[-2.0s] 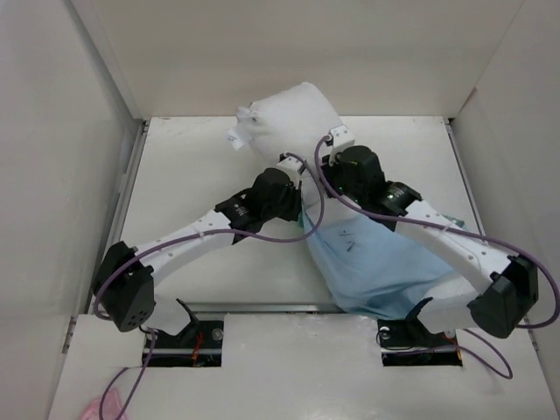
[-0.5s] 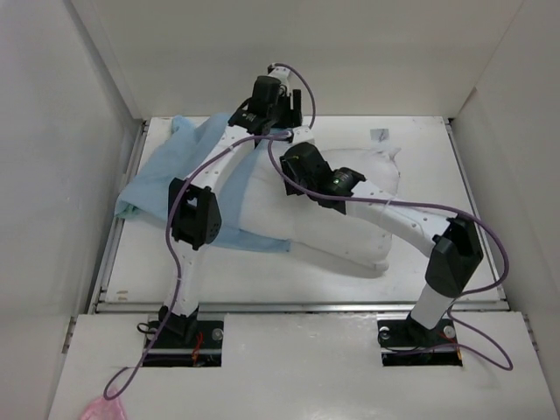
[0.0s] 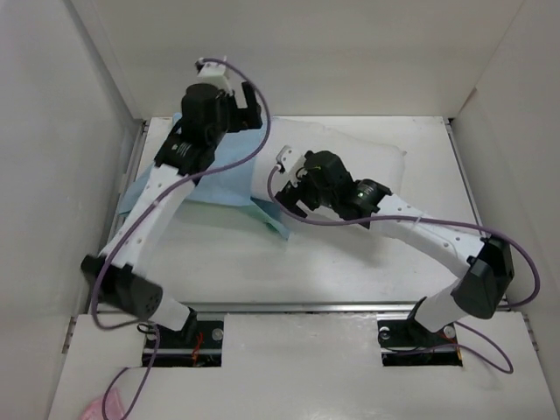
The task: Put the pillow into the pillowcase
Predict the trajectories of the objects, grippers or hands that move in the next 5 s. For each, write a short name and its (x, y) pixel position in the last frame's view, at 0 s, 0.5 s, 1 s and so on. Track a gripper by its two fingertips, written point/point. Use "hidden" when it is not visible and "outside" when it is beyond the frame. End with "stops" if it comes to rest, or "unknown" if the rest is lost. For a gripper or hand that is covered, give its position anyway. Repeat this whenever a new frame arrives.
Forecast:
white pillow: (311, 175) (311, 179) (310, 177) (307, 175) (302, 175) (286, 176) (255, 187) (276, 205) (296, 216) stops
light blue pillowcase: (206, 175) (204, 174) (206, 171) (205, 167) (203, 167) (202, 173) (198, 228) (203, 262) (208, 265) (206, 266) (206, 259)
robot's left gripper: (225, 110)/(261, 108) (219, 197)/(248, 186) (234, 187)/(260, 177) (240, 198)/(270, 191) (234, 205)/(259, 194) (275, 196)/(276, 196) (318, 231)/(319, 232) (287, 210)/(317, 220) (213, 177)/(246, 166) (228, 186)/(241, 184) (231, 170)/(233, 169)
robot's right gripper: (289, 203)/(308, 177) (287, 207)/(292, 195) (291, 189)/(291, 189) (283, 180)/(284, 180) (281, 179)/(281, 179) (265, 168)/(265, 168) (252, 164)/(252, 164) (276, 193)/(277, 193) (296, 193)/(320, 173) (278, 174)/(304, 155) (255, 183)/(268, 162)

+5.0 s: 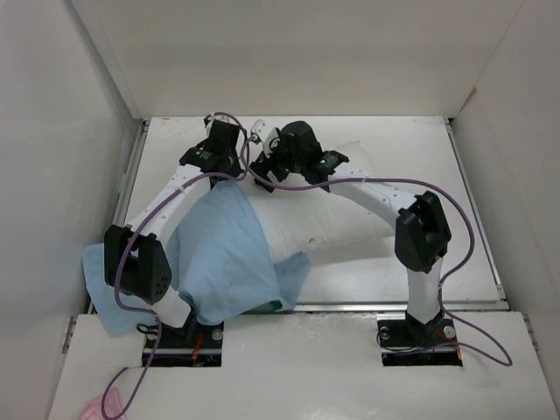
white pillow: (293, 217) (302, 214) (324, 209) (343, 214) (352, 214) (361, 214) (361, 213) (358, 203) (346, 188) (325, 185) (308, 185)
light blue pillowcase: (206, 261) (210, 241) (238, 182) (267, 169) (280, 165) (282, 169) (284, 168) (283, 164) (270, 154) (245, 152) (233, 159)
robot's left gripper: (231, 171)/(232, 171) (260, 144)/(261, 144) (332, 159)/(333, 159) (364, 179)/(365, 180) (367, 193)/(373, 199) (303, 178)/(333, 192) (247, 222)/(278, 221) (243, 233)/(274, 229) (262, 227)/(291, 224) (284, 196)/(285, 196) (303, 233)/(304, 234)
robot's right gripper: (255, 180)/(269, 158) (279, 172)/(279, 172) (306, 164)/(306, 164) (337, 162)/(337, 162) (344, 162)/(347, 162) (370, 150)/(398, 160) (325, 206)/(353, 189) (328, 210)/(330, 208) (326, 164)/(326, 164) (312, 165)/(312, 165) (273, 173)/(273, 173)

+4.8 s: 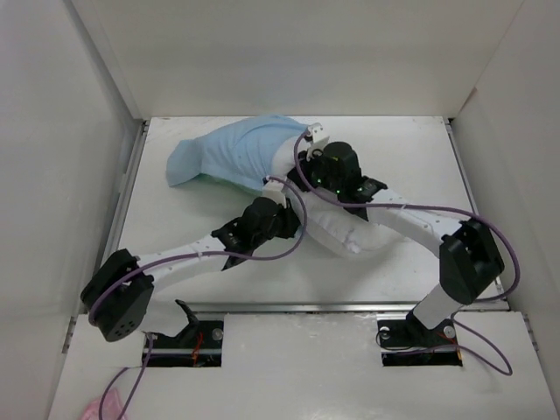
white pillow: (315, 186) (297, 182) (291, 182) (293, 188) (297, 192) (301, 195) (297, 198) (302, 203) (315, 214) (324, 218) (326, 218)
light blue pillowcase: (238, 157) (223, 163) (216, 167) (210, 182) (208, 191) (207, 197) (205, 199) (212, 195) (224, 194) (237, 189) (241, 186)
robot's left gripper: (301, 220)/(302, 220) (308, 242)/(309, 242) (309, 238)/(310, 239) (264, 214)/(295, 223) (222, 191)/(258, 182) (237, 164)/(261, 162) (234, 162)/(236, 162) (255, 156)/(256, 156) (352, 195)/(353, 196) (283, 174)/(319, 182) (265, 181)/(297, 193)
robot's right gripper: (288, 173)/(288, 173) (269, 166)/(269, 166) (272, 148)/(272, 148) (259, 177)/(260, 177) (265, 193)/(269, 190) (278, 196)/(291, 186) (272, 183)/(295, 164) (271, 174)/(271, 174) (301, 174)/(301, 174) (310, 173)/(310, 173) (301, 173)/(301, 173)

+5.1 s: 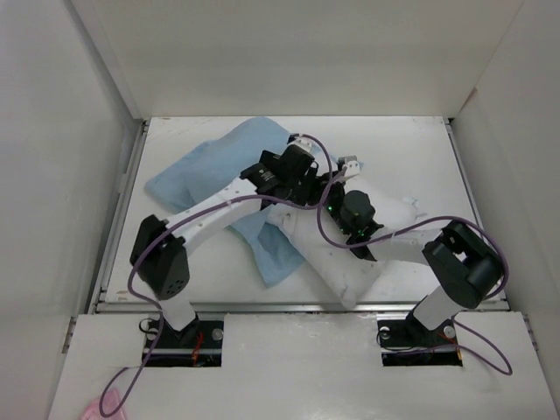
white pillow: (326, 218) (324, 216) (322, 215) (321, 214) (320, 205) (317, 195) (323, 196) (327, 199) (335, 196) (344, 199) (332, 196)
light blue pillowcase: (241, 186) (245, 178) (250, 174) (249, 171) (244, 167) (243, 164) (252, 160) (246, 170) (254, 171) (279, 167) (283, 159)
robot's left gripper: (265, 181)/(296, 193) (259, 169)/(290, 179) (260, 156)/(289, 169) (259, 151)/(262, 152) (275, 145)/(277, 146) (302, 179)/(303, 180) (306, 179)/(308, 179) (294, 164)/(296, 164) (297, 152)/(298, 152) (337, 181)/(338, 182) (314, 231)/(316, 232)
robot's right gripper: (301, 175)/(301, 175) (304, 174)/(304, 174) (307, 169)/(307, 169) (305, 167)/(305, 167) (294, 163)/(294, 163) (301, 149)/(301, 149) (294, 154)/(311, 152) (311, 187)/(335, 170) (310, 165)/(310, 165) (325, 163)/(325, 163) (327, 169)/(328, 169)

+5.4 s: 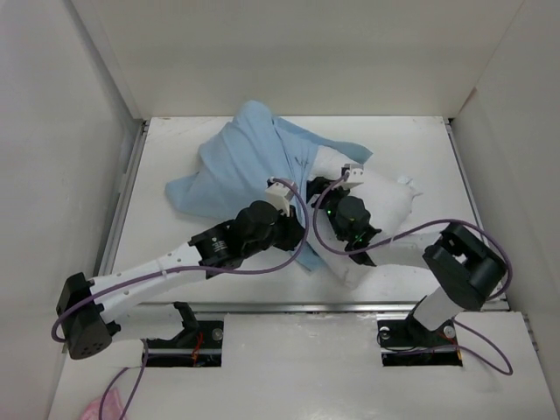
white pillow: (321, 195) (320, 195) (320, 194) (317, 190) (313, 187) (305, 188) (298, 192) (297, 192) (292, 180) (284, 181) (276, 182)
light blue pillowcase: (260, 173) (255, 172) (254, 172) (252, 170) (248, 172) (238, 178) (230, 179) (230, 179) (240, 163) (248, 154) (255, 146)
robot's left gripper: (305, 232)/(306, 232) (277, 228)/(309, 235) (268, 260)/(299, 261) (297, 243)/(299, 243) (320, 248)/(322, 249) (313, 271)/(319, 274) (276, 222)/(310, 228) (254, 194)/(287, 189) (255, 171)/(286, 167) (247, 148)/(279, 144) (253, 144)/(291, 147)
robot's right gripper: (301, 177)/(323, 177) (330, 170)/(361, 172) (313, 213)/(338, 198) (319, 195)/(319, 195) (319, 175)/(319, 175) (309, 172)/(314, 173) (320, 159)/(349, 158) (342, 165)/(368, 168) (325, 192)/(345, 189) (302, 219)/(318, 205) (336, 189)/(361, 186)

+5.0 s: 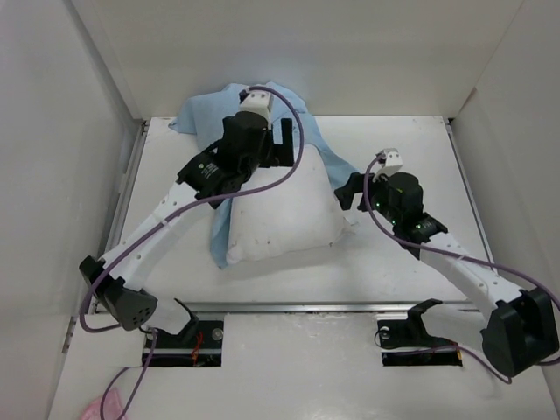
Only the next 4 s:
white pillow: (276, 182) (276, 182) (275, 180) (264, 175) (261, 170) (305, 164) (332, 166) (330, 171) (326, 176)
light blue pillowcase: (255, 146) (255, 146) (255, 144) (251, 139) (249, 137) (331, 156) (379, 167) (381, 167) (374, 164)
robot's left gripper: (253, 145)/(291, 147) (286, 190)/(319, 197) (293, 191)/(295, 191) (272, 177)/(275, 177) (269, 168)/(272, 168) (283, 154)/(286, 154) (294, 162)/(323, 159) (260, 143)/(293, 139) (274, 172)/(280, 171)
robot's right gripper: (336, 189)/(362, 186) (360, 180)/(387, 185) (355, 182)/(383, 187) (319, 158)/(342, 148) (315, 173)/(315, 173) (363, 209)/(363, 209) (349, 225)/(372, 216) (365, 193)/(393, 198) (348, 169)/(375, 177)

